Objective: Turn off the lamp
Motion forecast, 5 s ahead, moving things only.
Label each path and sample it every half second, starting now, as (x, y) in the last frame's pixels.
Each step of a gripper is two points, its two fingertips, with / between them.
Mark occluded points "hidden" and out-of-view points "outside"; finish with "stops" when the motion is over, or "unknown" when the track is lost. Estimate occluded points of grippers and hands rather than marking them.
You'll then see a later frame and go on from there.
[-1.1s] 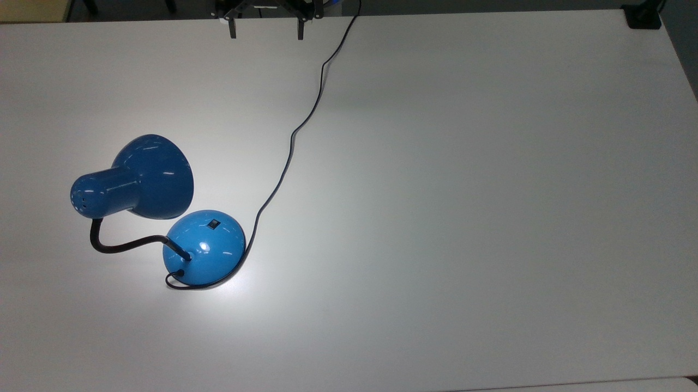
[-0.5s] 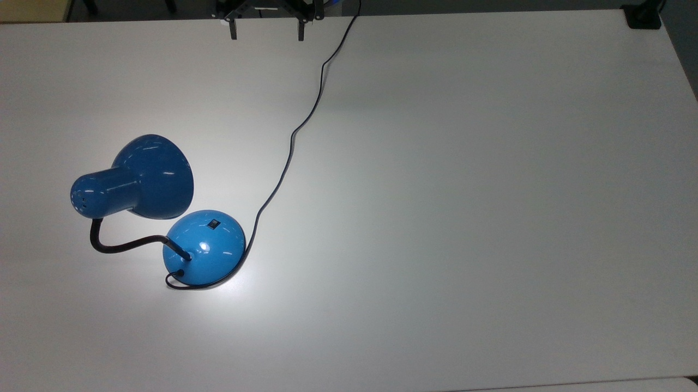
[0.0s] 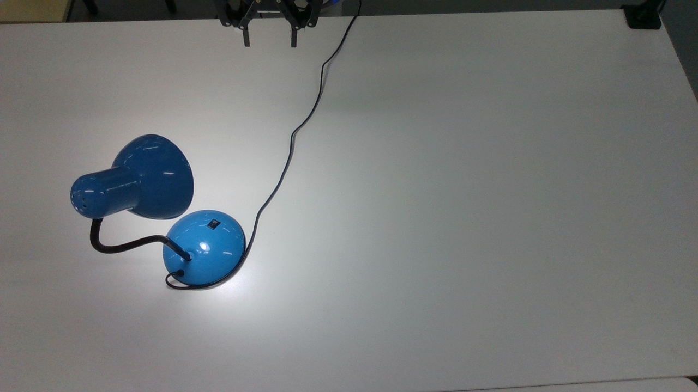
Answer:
gripper: (247, 42)/(292, 43) (274, 48)/(275, 48) (281, 89)/(281, 89) (274, 151)/(274, 151) (243, 184)/(244, 184) (224, 204)/(224, 205) (220, 214)/(220, 214) (220, 221)/(220, 221) (219, 223)/(220, 223) (219, 223)/(219, 223) (219, 212)/(219, 212)

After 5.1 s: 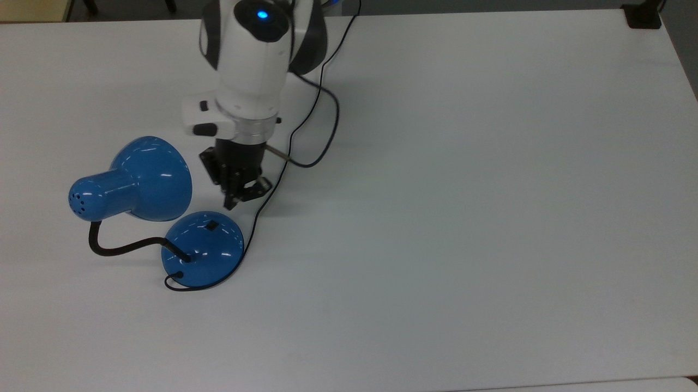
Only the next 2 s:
gripper: (230, 207)/(230, 207) (295, 167)/(295, 167) (316, 87)/(316, 87) (292, 35)/(294, 35) (266, 26)/(313, 26)

